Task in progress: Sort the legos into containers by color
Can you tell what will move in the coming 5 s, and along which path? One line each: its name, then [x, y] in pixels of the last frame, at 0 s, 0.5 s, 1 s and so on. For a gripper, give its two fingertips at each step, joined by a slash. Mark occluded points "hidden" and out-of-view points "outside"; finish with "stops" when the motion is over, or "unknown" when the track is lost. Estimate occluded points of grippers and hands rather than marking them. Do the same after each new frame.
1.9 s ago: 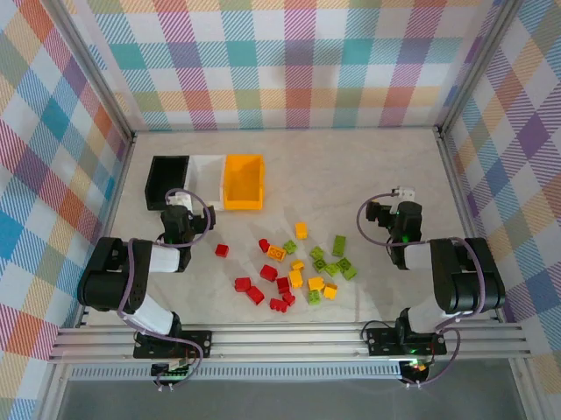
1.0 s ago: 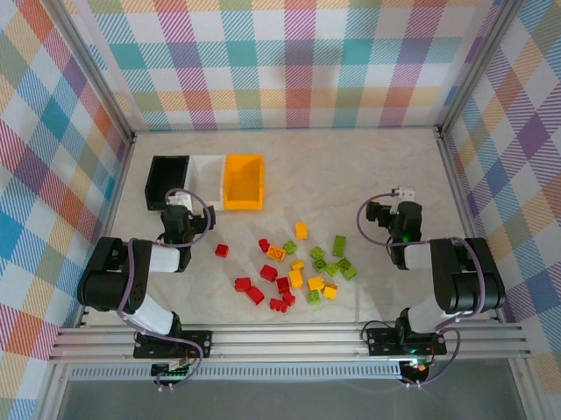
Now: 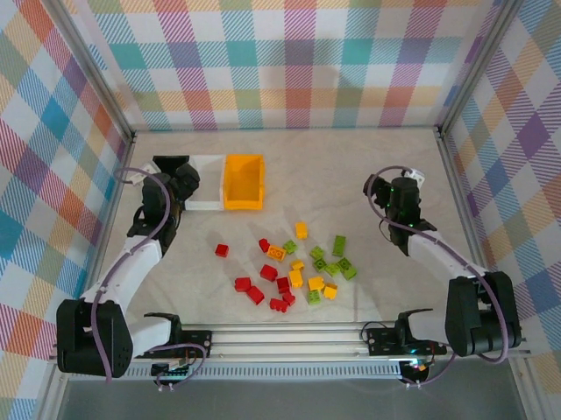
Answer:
black bin: [167, 182] [167, 182] [180, 185] [201, 189] [231, 195] [244, 197] stops
white bin: [205, 182] [205, 182] [218, 184] [240, 187] [271, 192] [284, 196] stops
orange bin: [244, 182] [244, 182] [257, 183] [279, 186] [311, 191] [324, 195] stops
robot's left gripper: [162, 189]/[185, 170] [176, 195]/[194, 175] [178, 209]/[196, 190] [184, 216]/[202, 196] [194, 223]/[212, 204] [196, 227]/[215, 210] [203, 233]/[222, 218] [206, 247]/[225, 230] stops
robot's right gripper: [374, 180]/[401, 194] [278, 185]/[302, 188] [257, 186]/[271, 188] [283, 190]/[287, 191] [329, 197]/[333, 197] [338, 204]/[348, 204] [342, 233]/[365, 238] [347, 272]/[370, 279] [337, 268]/[359, 273] [340, 268]/[354, 270] [339, 252]/[349, 253]

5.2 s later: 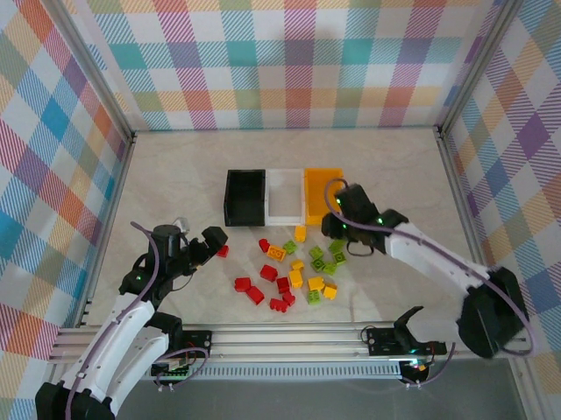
long green lego: [337, 243] [337, 243] [337, 243] [337, 243] [337, 243] [337, 243] hidden hidden [341, 249] [345, 234] [324, 192]
red lego: [222, 250] [222, 250] hidden hidden hidden hidden [255, 191] stops
robot's left gripper: [205, 253]/[224, 235] [196, 259]/[218, 242] [208, 255]/[230, 248] [216, 251]/[228, 248] [223, 219]/[233, 216] [240, 189]/[254, 187] [228, 186]/[260, 178] [216, 235]/[245, 226] [211, 239]/[240, 229] [213, 239]/[241, 230] [214, 250]/[242, 242]
robot's right gripper: [327, 225]/[337, 227] [311, 189]/[331, 192] [317, 196]/[339, 199] [321, 197]/[343, 202] [325, 209]/[347, 214] [330, 227]/[351, 232] [333, 239]/[354, 245] [332, 237]/[353, 245] [342, 240]/[352, 243] [345, 223]/[354, 225] [322, 183]/[332, 185]

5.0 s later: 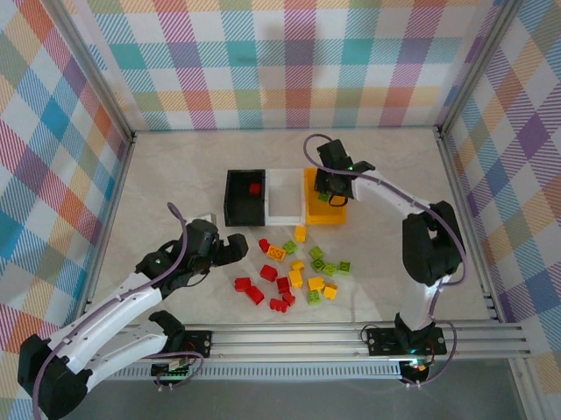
green square lego: [345, 267] [345, 267] [345, 267] [345, 267] [345, 267] [345, 267] [345, 267] [345, 267] hidden hidden [327, 201]
red lego: [243, 284] hidden hidden hidden hidden hidden [252, 197] stops
robot's left gripper: [214, 250]/[242, 243] [219, 275]/[245, 273] [227, 284]/[253, 283] [236, 281]/[250, 282] [231, 226]/[243, 223] [235, 193]/[254, 189] [235, 188]/[266, 182] [216, 242]/[244, 234] [209, 250]/[237, 240] [210, 254]/[239, 245] [217, 262]/[245, 257]
robot's right gripper: [322, 183]/[332, 185] [318, 188]/[340, 191] [323, 199]/[344, 203] [325, 201]/[347, 206] [329, 216]/[350, 220] [331, 228]/[352, 232] [331, 249]/[352, 253] [339, 260]/[357, 265] [345, 265]/[354, 267] [325, 200]/[334, 202] [314, 181]/[335, 186]

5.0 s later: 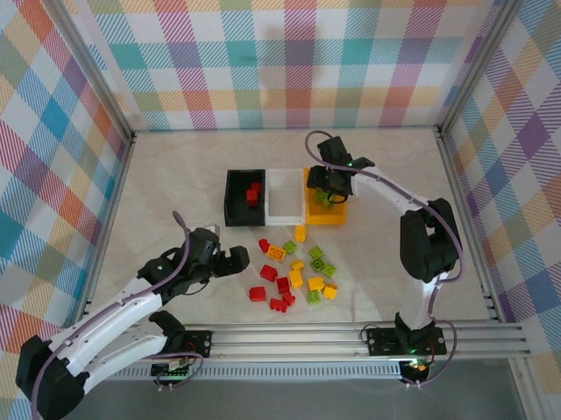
red lego: [257, 294] hidden hidden hidden [251, 199] [251, 207] [250, 209] stops
robot's left gripper: [217, 262]/[244, 256] [240, 287]/[266, 294] [252, 287]/[266, 291] [233, 229]/[246, 228] [242, 189]/[253, 187] [238, 183]/[260, 179] [227, 199]/[252, 192] [217, 239]/[241, 231] [214, 255]/[238, 248] [216, 261]/[240, 254] [236, 268]/[262, 269]
robot's right gripper: [314, 181]/[335, 186] [323, 199]/[345, 204] [327, 197]/[349, 202] [332, 215]/[353, 221] [332, 227]/[352, 232] [316, 233]/[337, 237] [292, 228]/[312, 231] [295, 232]/[304, 233] [299, 227]/[308, 228] [287, 188]/[296, 189] [284, 193]/[305, 195]

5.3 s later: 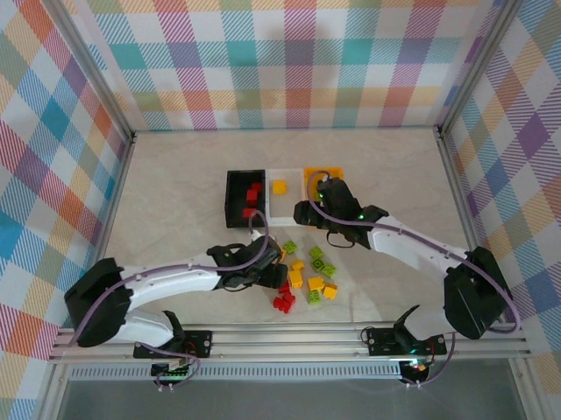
green square lego: [316, 253] [316, 253] [316, 253] [316, 253] [316, 253] [316, 253] hidden hidden hidden [316, 200] [318, 203]
robot's left gripper: [256, 268]/[280, 273] [244, 267]/[265, 271] [247, 267]/[260, 269] [233, 196]/[245, 194] [236, 186]/[258, 181] [237, 217]/[267, 213] [211, 251]/[239, 244] [208, 255]/[237, 247] [209, 255]/[238, 248] [214, 258]/[243, 251] [237, 264]/[264, 264]
robot's right gripper: [299, 211]/[320, 214] [305, 215]/[326, 219] [308, 216]/[329, 220] [314, 230]/[335, 234] [321, 242]/[342, 247] [323, 262]/[345, 264] [306, 249]/[328, 249] [313, 251]/[324, 250] [316, 218]/[326, 218] [313, 180]/[331, 184] [317, 194]/[339, 198]

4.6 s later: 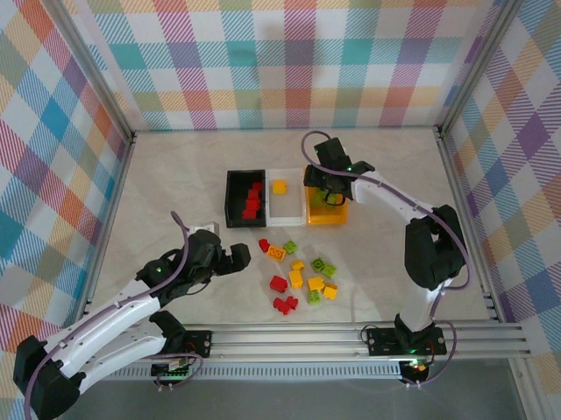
red lego: [264, 245] hidden hidden hidden hidden hidden hidden [242, 190] stops
robot's left gripper: [216, 258]/[244, 252] [240, 261]/[268, 262] [250, 236]/[269, 235] [252, 242]/[263, 241] [244, 232]/[250, 232] [237, 191]/[244, 189] [232, 186]/[256, 181] [236, 227]/[267, 224] [226, 239]/[255, 235] [222, 243]/[251, 238] [220, 244]/[250, 239]
robot's right gripper: [311, 178]/[332, 181] [319, 203]/[341, 206] [321, 212]/[343, 216] [322, 210]/[344, 214] [324, 214]/[346, 218] [325, 221]/[347, 225] [320, 250]/[341, 253] [322, 285]/[343, 286] [324, 285]/[343, 286] [329, 289]/[350, 289] [326, 290]/[346, 290]

